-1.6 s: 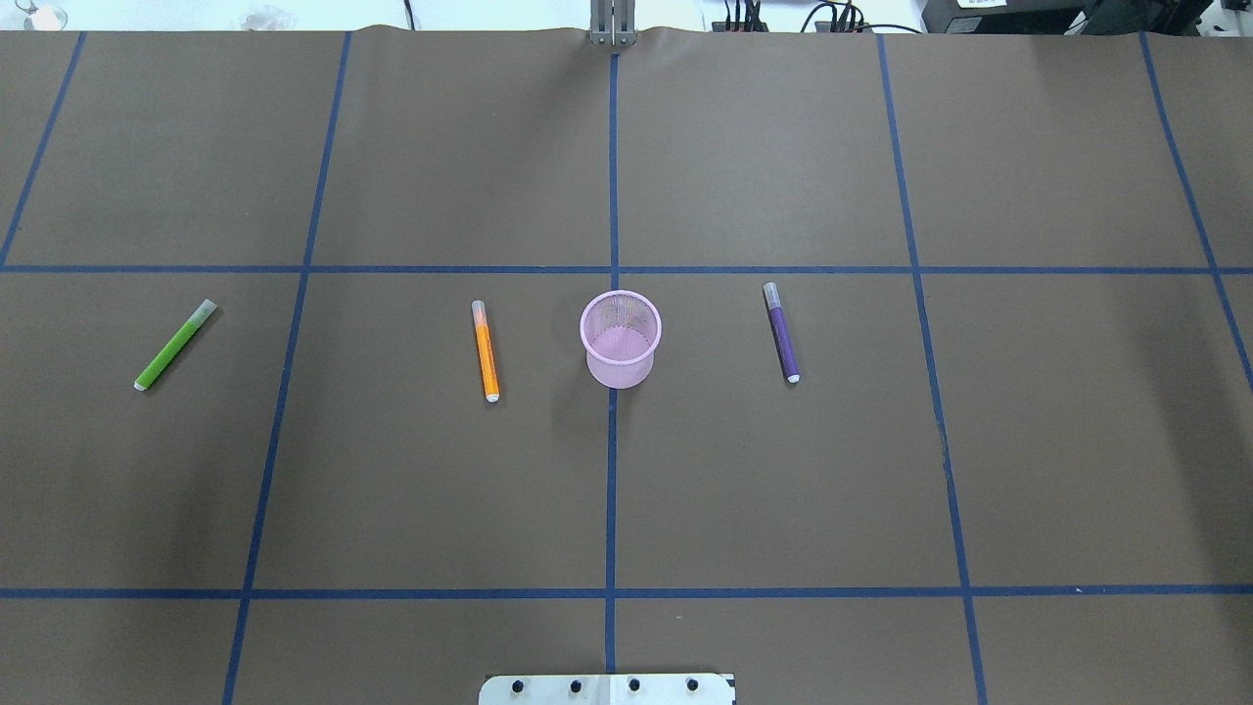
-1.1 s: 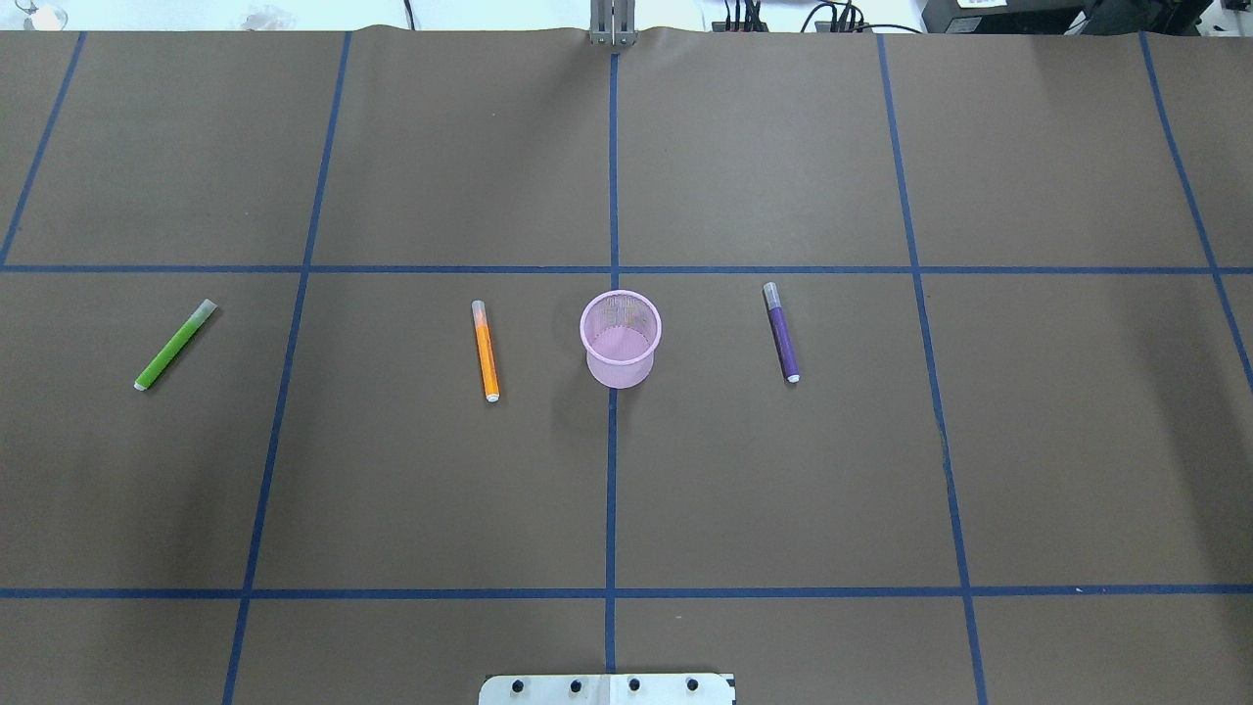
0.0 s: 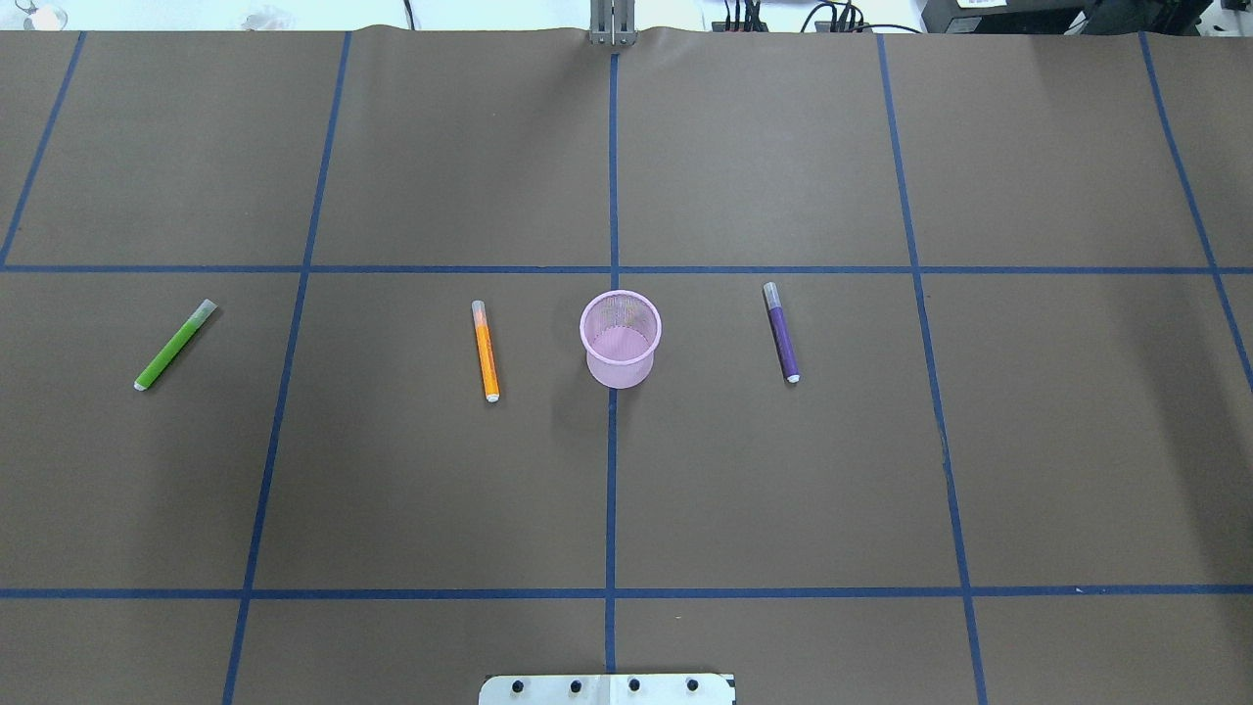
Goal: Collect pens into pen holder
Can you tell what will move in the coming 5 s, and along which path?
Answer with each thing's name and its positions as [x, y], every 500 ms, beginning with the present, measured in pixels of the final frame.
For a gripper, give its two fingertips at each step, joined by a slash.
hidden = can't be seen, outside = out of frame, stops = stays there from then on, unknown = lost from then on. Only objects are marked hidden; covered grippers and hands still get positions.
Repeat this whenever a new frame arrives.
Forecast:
green pen: [176, 345] [176, 345] [176, 345] [176, 345] [176, 345] [176, 345] [176, 345] [177, 346] [178, 349] [201, 330] [243, 291]
robot's left gripper: outside outside/[36, 224] [77, 246]/[138, 271] [129, 291]/[189, 316] [155, 306]/[211, 330] [168, 309]/[213, 328] [177, 316]/[217, 334] [184, 319]/[218, 334] [194, 324]/[209, 331] [204, 321]/[214, 326] [252, 267]/[264, 270]

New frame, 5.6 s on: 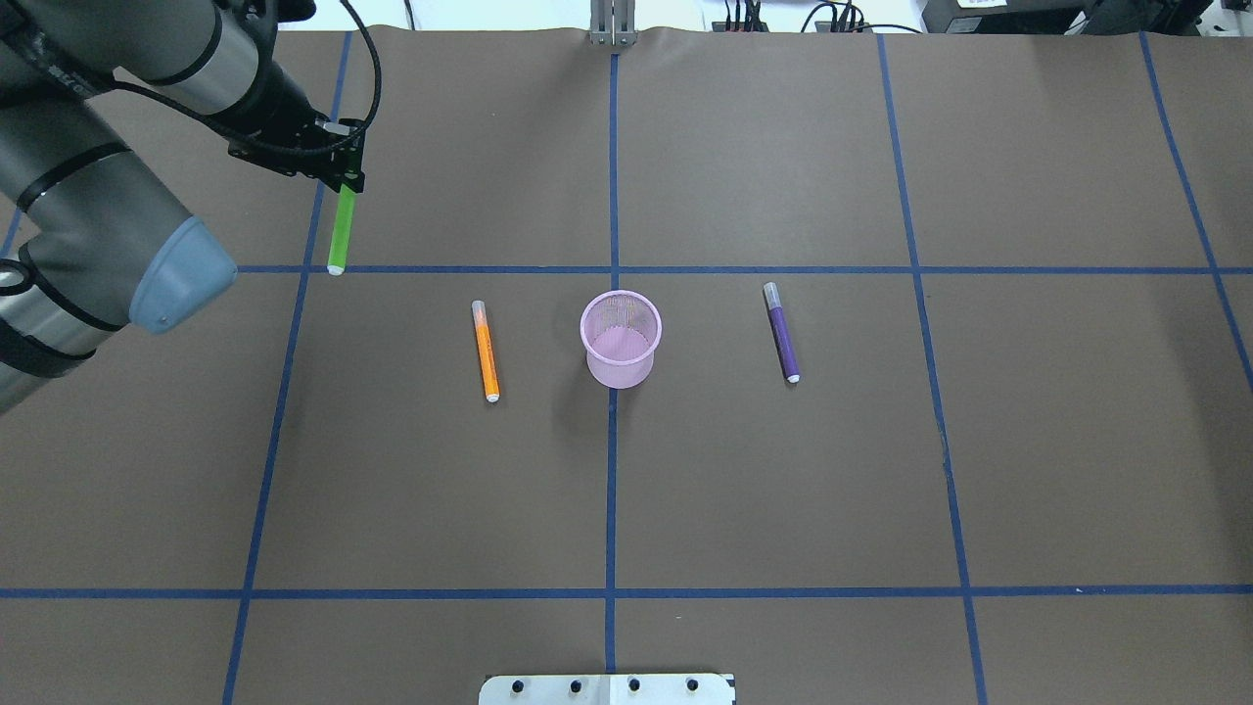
green pen: [345, 217] [406, 181] [443, 170] [449, 170] [454, 170] [459, 170] [460, 172] [469, 166] [507, 178] [573, 220] [600, 253]
robot's left gripper: [350, 186]/[364, 185] [409, 138]/[424, 136] [437, 139]/[452, 136] [443, 140]/[457, 137] [445, 140]/[460, 137] [453, 139]/[467, 136] [454, 140]/[469, 137] [456, 139]/[470, 136] [493, 140]/[508, 137] [567, 188]/[582, 185] [606, 233]/[620, 232]
robot's right gripper: outside outside outside outside outside outside outside outside outside [1251, 234]/outside [1245, 211]/outside

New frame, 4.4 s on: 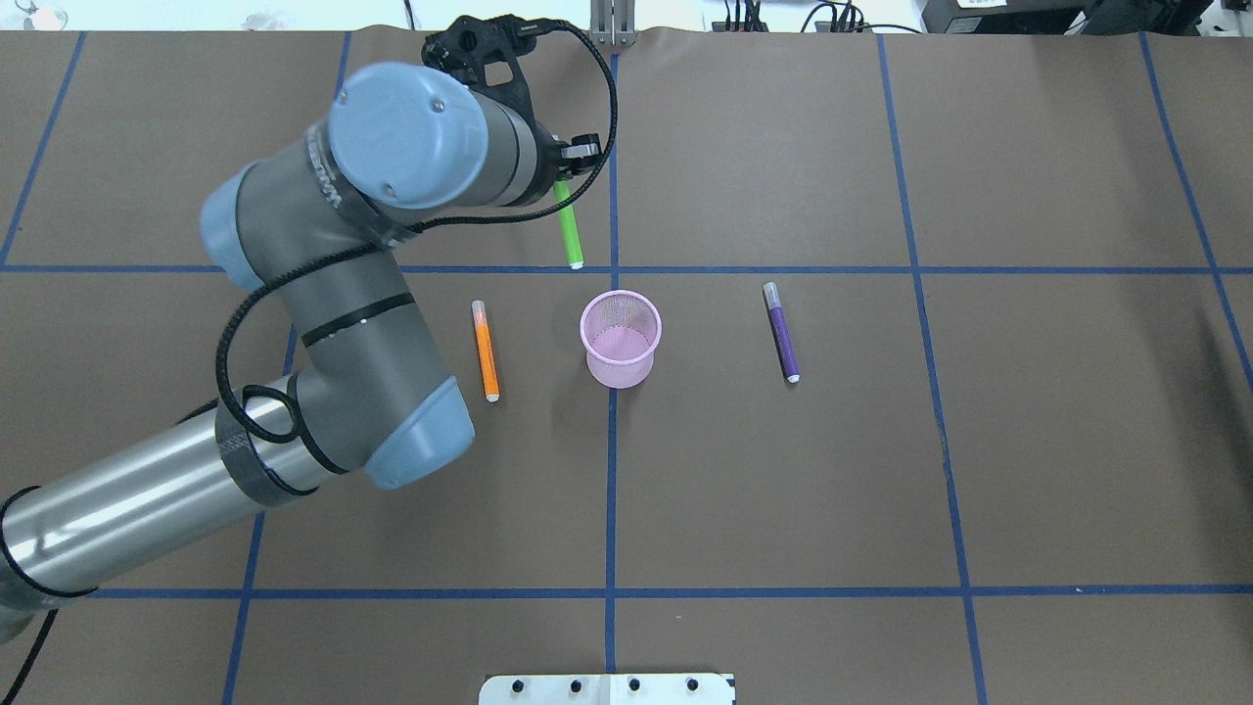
green pen: [566, 211] [593, 244] [617, 276] [619, 300] [613, 323] stops
yellow pen: hidden hidden hidden hidden hidden [1218, 193] [1198, 197] [1178, 200] [1165, 201] [1157, 200] [1143, 202]
robot's left gripper: [552, 173]/[566, 171] [599, 223]/[613, 221] [607, 250]/[621, 248] [610, 261]/[630, 259] [592, 258]/[670, 256] [527, 238]/[605, 231] [458, 270]/[534, 260] [455, 306]/[525, 295] [464, 319]/[525, 308] [467, 322]/[516, 316] [468, 329]/[508, 324]
robot's right gripper: outside [1246, 213]/outside [1245, 209]/outside [1246, 203]/outside [1232, 187]/[1244, 188] [1183, 175]/[1197, 176] [1160, 179]/[1173, 180] [1149, 185]/[1162, 186] [1143, 187]/[1156, 188] [1132, 183]/[1145, 184] [1118, 185]/[1131, 186]

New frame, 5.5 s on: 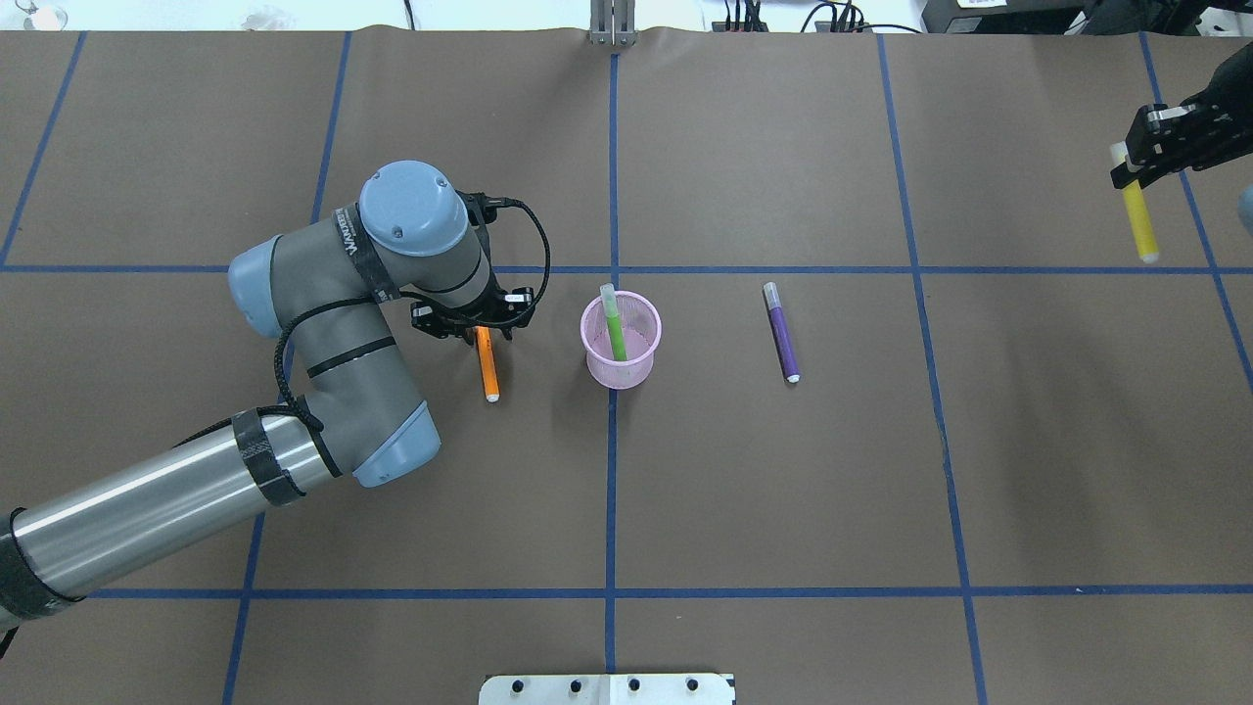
orange pen: [486, 351] [485, 346] [484, 318] [482, 291] [480, 255] [469, 199] [458, 174] [453, 175] stops
yellow pen: [1134, 202] [1122, 201] [1061, 195] [999, 189] [889, 201] [747, 256] [675, 266] [649, 267] [640, 273] [634, 287] [630, 300]
robot's left gripper: [474, 339]/[510, 334] [479, 338]/[504, 335] [488, 328]/[500, 327] [482, 280]/[496, 278] [475, 232]/[489, 229] [460, 170]/[475, 166] [450, 144]/[465, 140] [445, 143]/[460, 139] [445, 145]/[460, 141] [442, 148]/[457, 144] [437, 152]/[452, 148]
robot's right gripper: [1111, 186]/[1124, 187] [1110, 186]/[1123, 187] [1108, 184]/[1121, 185] [1031, 169]/[1045, 172] [875, 174]/[889, 178] [732, 229]/[747, 232] [667, 233]/[682, 235] [637, 239]/[652, 240] [632, 240]/[647, 240] [628, 257]/[643, 257] [619, 271]/[635, 271]

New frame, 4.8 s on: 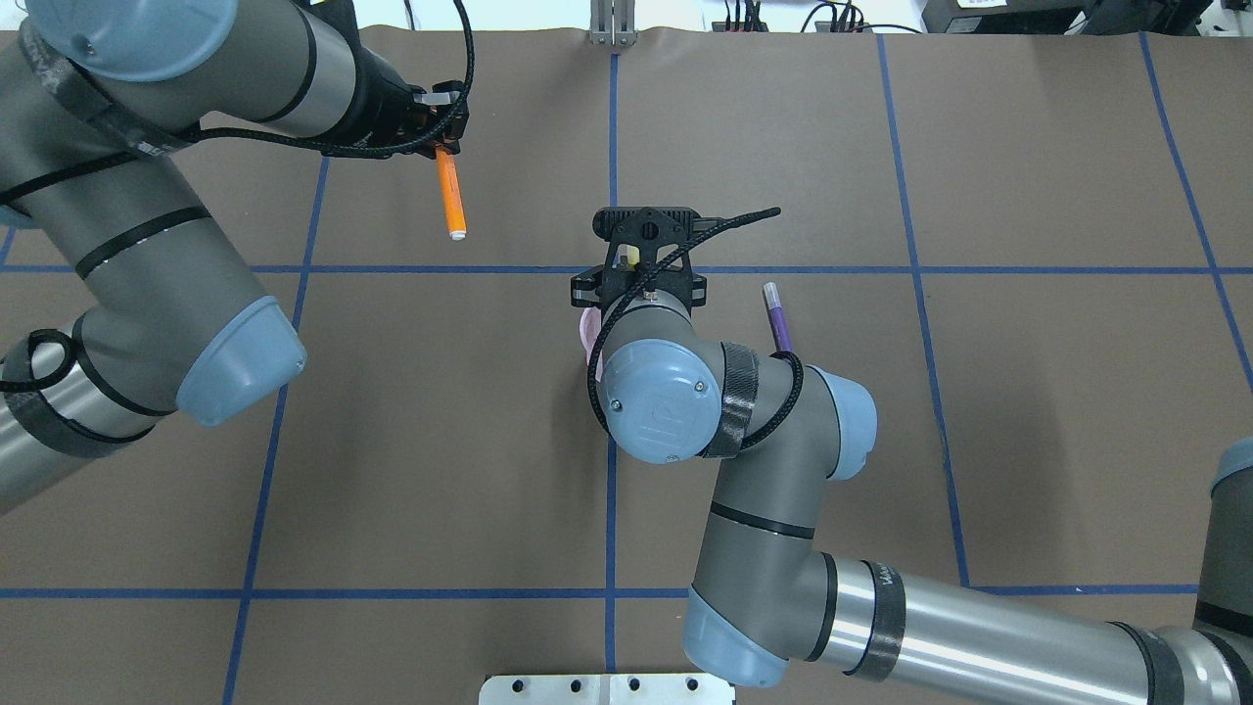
orange pen: [448, 178] [445, 180] [456, 164] [484, 156] [550, 175] [581, 209] [604, 241] [612, 262] [618, 281] hidden hidden
yellow pen: [630, 300] hidden hidden [617, 323] [617, 323] hidden hidden hidden hidden hidden hidden
robot's left gripper: [440, 149]/[455, 146] [437, 152]/[452, 148] [438, 135]/[453, 131] [470, 124]/[485, 120] [535, 154]/[550, 149] [577, 194]/[592, 189] [600, 214]/[614, 211] [605, 234]/[619, 231] [616, 260]/[630, 257] [613, 268]/[639, 263] [594, 262]/[676, 252]
robot's right gripper: [623, 266]/[638, 266] [603, 270]/[641, 270] [593, 254]/[674, 257] [695, 234]/[772, 243] [744, 258]/[818, 266] [758, 273]/[829, 274] [753, 276]/[821, 276] [751, 278]/[819, 278] [746, 286]/[814, 286] [742, 294]/[809, 293] [740, 306]/[804, 304]

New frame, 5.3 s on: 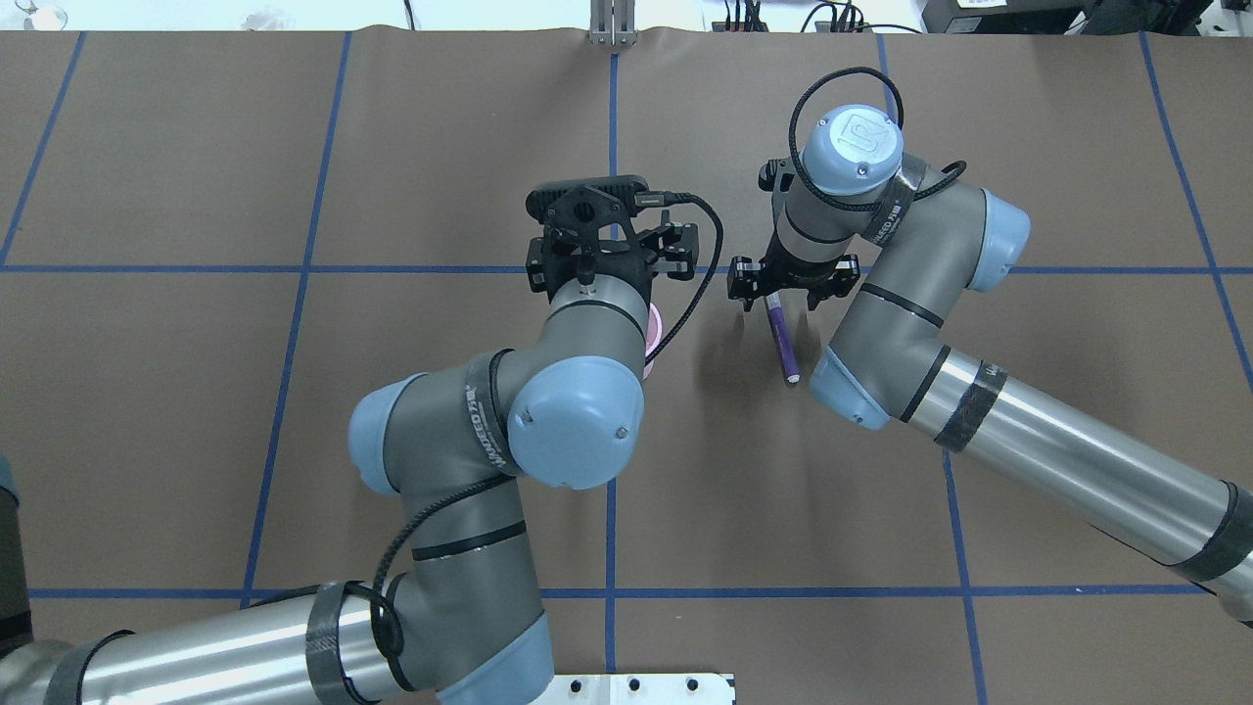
purple pen: [781, 333] [781, 333] [781, 333] [781, 333] [777, 328] [774, 309] [742, 239] [691, 200] [644, 222] hidden hidden
robot's left gripper: [578, 228]/[664, 221] [497, 176]/[584, 172] [477, 160]/[564, 155] [475, 159]/[563, 155] [469, 158]/[557, 153] [446, 155]/[532, 150] [327, 161]/[412, 166] [260, 183]/[343, 196] [247, 179]/[331, 192] stops
robot's right gripper: [745, 309]/[803, 308] [748, 316]/[797, 315] [755, 323]/[785, 322] [761, 324]/[782, 323] [763, 321]/[776, 321] [760, 297]/[773, 297] [731, 234]/[745, 234] [683, 167]/[699, 168] [633, 204]/[649, 205] [623, 237]/[639, 236] [624, 275]/[640, 274]

